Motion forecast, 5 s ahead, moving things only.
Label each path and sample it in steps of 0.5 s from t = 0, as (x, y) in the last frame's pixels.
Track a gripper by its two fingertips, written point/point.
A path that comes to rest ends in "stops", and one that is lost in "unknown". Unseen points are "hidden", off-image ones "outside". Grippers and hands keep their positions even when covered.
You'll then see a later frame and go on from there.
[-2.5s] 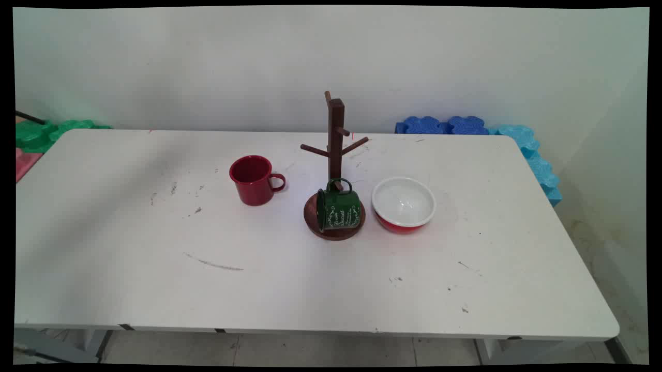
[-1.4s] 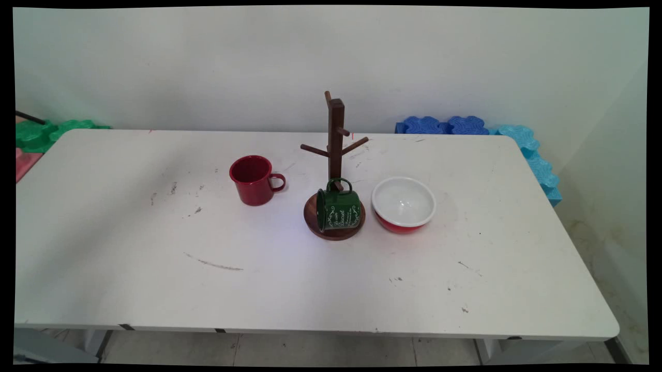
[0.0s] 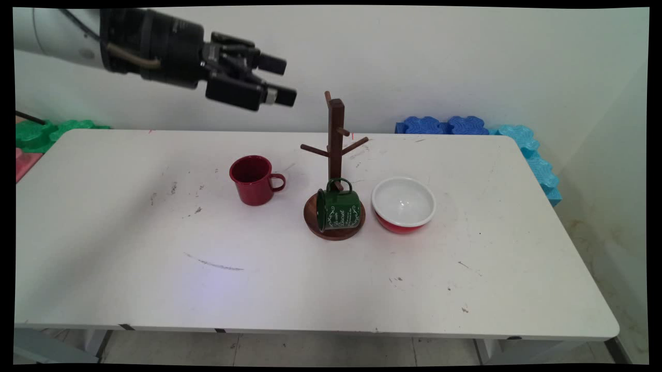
black robot gripper: (295, 99)/(284, 67) (281, 137)/(272, 105) (275, 168)/(264, 138) (278, 193)/(266, 164) (288, 209)/(275, 182) (304, 219)/(289, 194) (322, 225)/(305, 201) (335, 227)/(318, 205) (341, 229)/(325, 206) (343, 225)/(331, 208) (343, 222)/(335, 210)

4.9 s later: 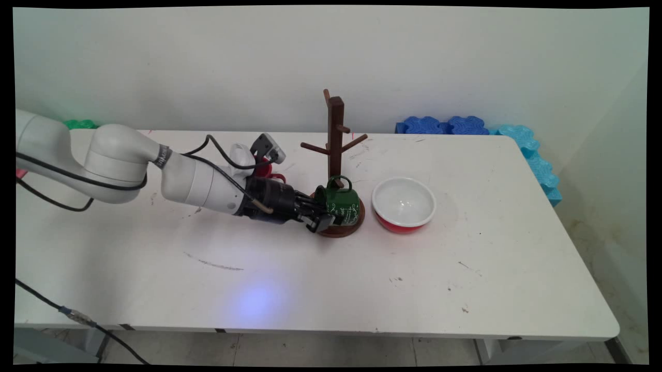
green patterned mug: (338, 206) (338, 207) (338, 208) (339, 202) (341, 199) (342, 202) (345, 208) (340, 214) (325, 216) (304, 215) (287, 212)
black robot gripper: (343, 221)/(335, 210) (343, 223)/(336, 211) (343, 224)/(336, 213) (345, 218)/(337, 207) (346, 215)/(338, 204) (348, 219)/(340, 208) (351, 225)/(343, 213) (343, 232)/(337, 219) (325, 236)/(320, 221) (300, 236)/(298, 221) (281, 232)/(282, 217)

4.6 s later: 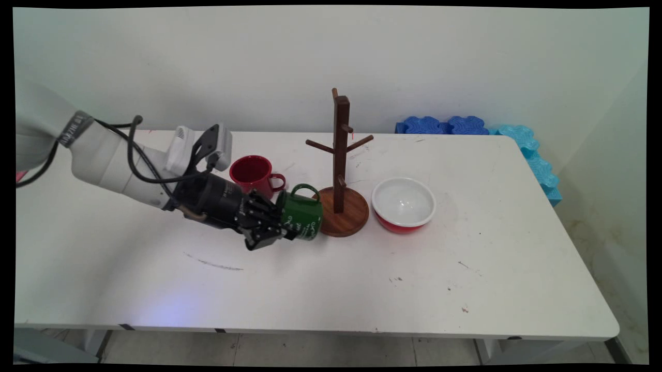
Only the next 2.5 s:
green patterned mug: (300, 215) (283, 212) (268, 209) (248, 209) (239, 210) (235, 211)
black robot gripper: (296, 236)/(295, 220) (277, 231)/(278, 217) (260, 228)/(263, 214) (239, 227)/(243, 213) (230, 228)/(235, 214) (227, 230)/(233, 216)

